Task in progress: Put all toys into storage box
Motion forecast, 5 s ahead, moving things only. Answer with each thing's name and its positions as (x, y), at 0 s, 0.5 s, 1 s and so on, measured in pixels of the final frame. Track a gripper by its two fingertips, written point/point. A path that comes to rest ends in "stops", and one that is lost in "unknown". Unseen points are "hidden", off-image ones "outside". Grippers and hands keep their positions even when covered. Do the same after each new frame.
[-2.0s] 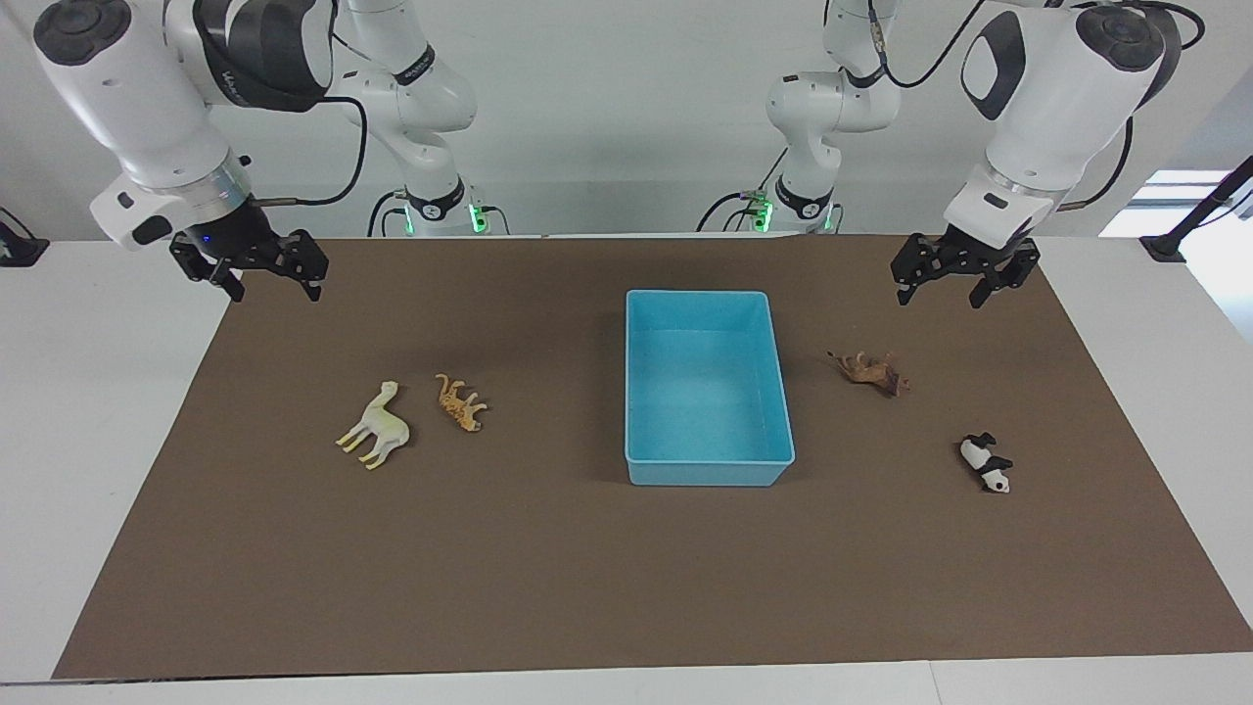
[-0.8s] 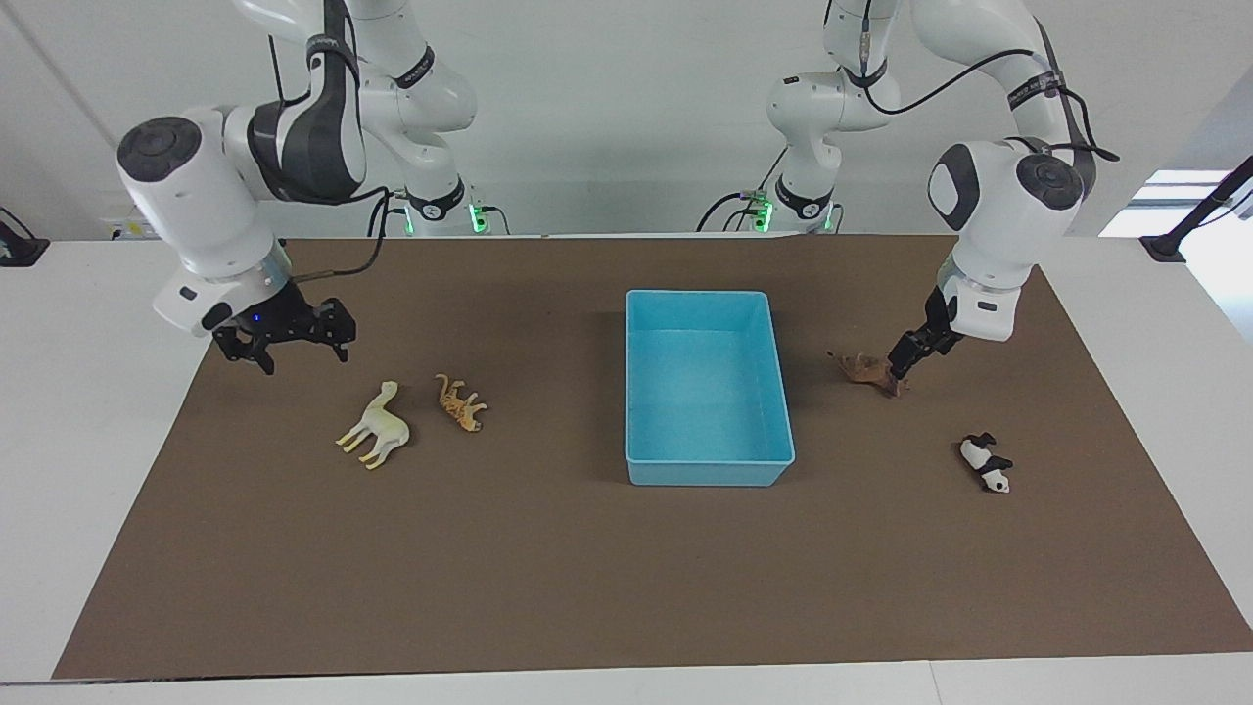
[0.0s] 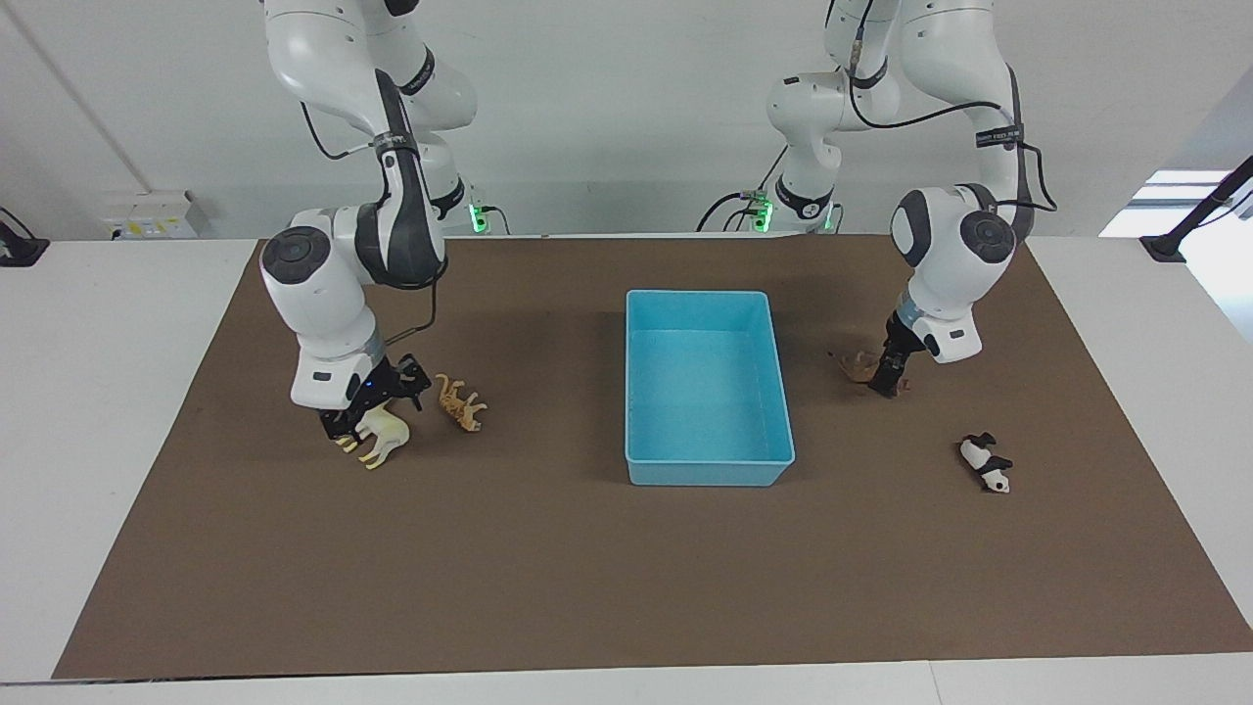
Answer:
cream toy llama: (378, 427) (378, 427) (378, 427) (377, 427) (362, 430) (351, 435) (463, 417) (623, 372) (678, 373) (672, 399) (671, 401)
brown toy lion: (873, 372) (873, 372) (873, 370) (857, 356) (733, 353) (695, 398) stops
black and white toy panda: (985, 462) (985, 462) (985, 462) (985, 462) (985, 462) (985, 462) (985, 462) (985, 462) (987, 461) (992, 458) (870, 405)
robot's left gripper: (876, 388)/(890, 350) (871, 388)/(883, 351) (869, 385)/(877, 360) (852, 368)/(864, 342) (724, 356)/(751, 330) (755, 371)/(783, 338) (962, 407)/(1006, 383) (994, 457)/(1047, 445) (958, 462)/(1007, 452) (969, 458)/(988, 454) (888, 415)/(901, 409)
robot's right gripper: (358, 440)/(413, 411) (363, 432)/(411, 400) (365, 436)/(414, 404) (370, 440)/(409, 414) (358, 440)/(380, 427) (341, 440)/(367, 428) (459, 419)/(486, 414) (634, 359)/(660, 358) (669, 372)/(698, 371) (585, 357)/(646, 355) (461, 396)/(527, 384)

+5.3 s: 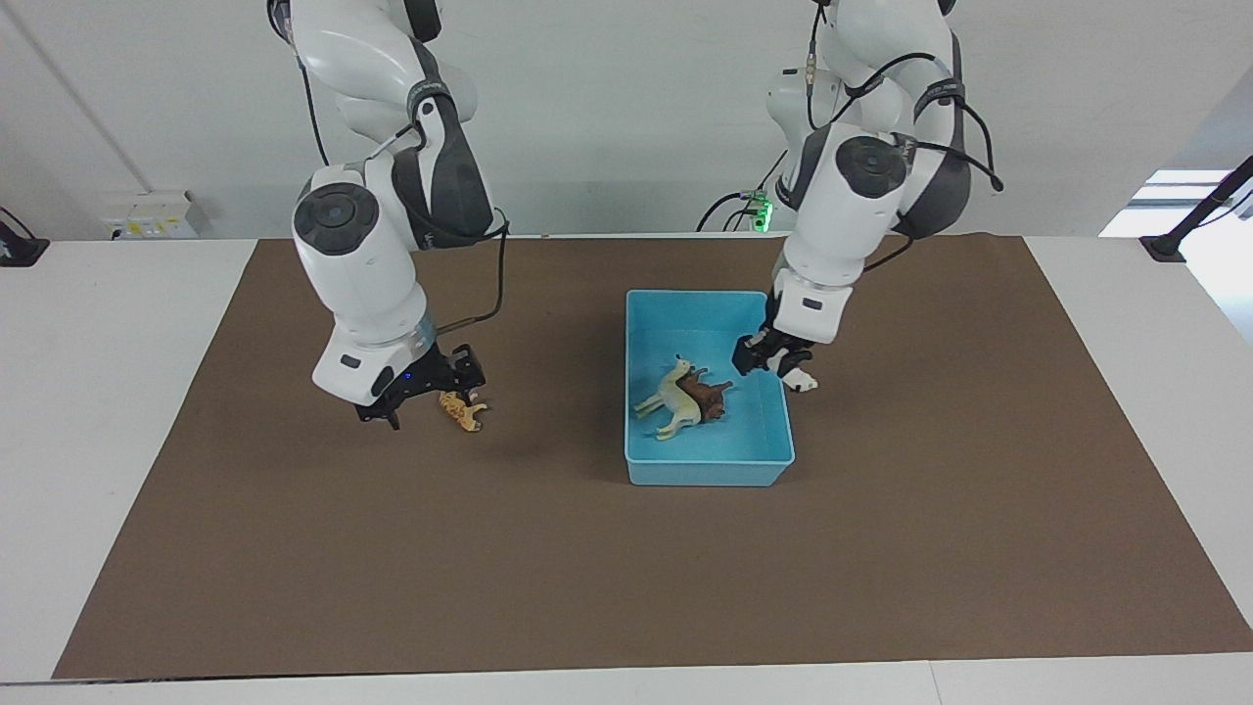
orange toy tiger: (460, 405) (460, 405) (460, 405) (460, 405) (460, 405) (460, 405) (462, 407) (457, 405) (533, 387) (645, 370) (727, 421)
black and white toy panda: (787, 368) (764, 391) (741, 413) stops
robot's left gripper: (761, 373)/(769, 370) (722, 378)/(751, 366) (757, 333)/(805, 313) (895, 273)/(956, 260) (919, 268)/(985, 267) (921, 277)/(984, 276) stops
robot's right gripper: (396, 426)/(462, 405) (396, 442)/(455, 416) (411, 434)/(463, 407) (425, 417)/(474, 390) (429, 408)/(476, 382) (438, 414)/(484, 387) (445, 418)/(473, 402) (439, 415)/(457, 407) (508, 384)/(530, 379) (642, 354)/(663, 352) (660, 377)/(701, 375)

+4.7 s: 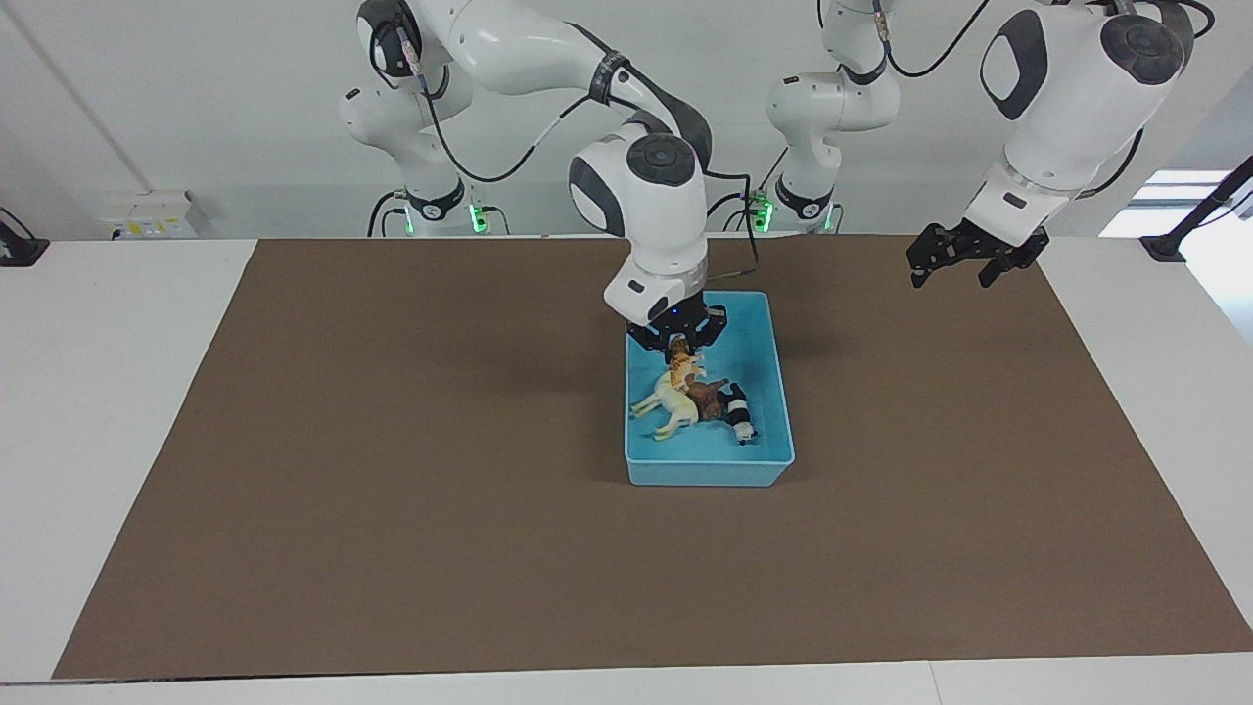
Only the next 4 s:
orange toy tiger: (681, 366) (742, 439) stops
robot's right gripper: (668, 362)/(689, 360) (643, 374)/(699, 372) (509, 387)/(575, 381) (322, 333)/(394, 322) (274, 310)/(343, 304) (238, 312)/(308, 305) (229, 311)/(298, 308) (258, 307)/(330, 302) (273, 310)/(344, 304)

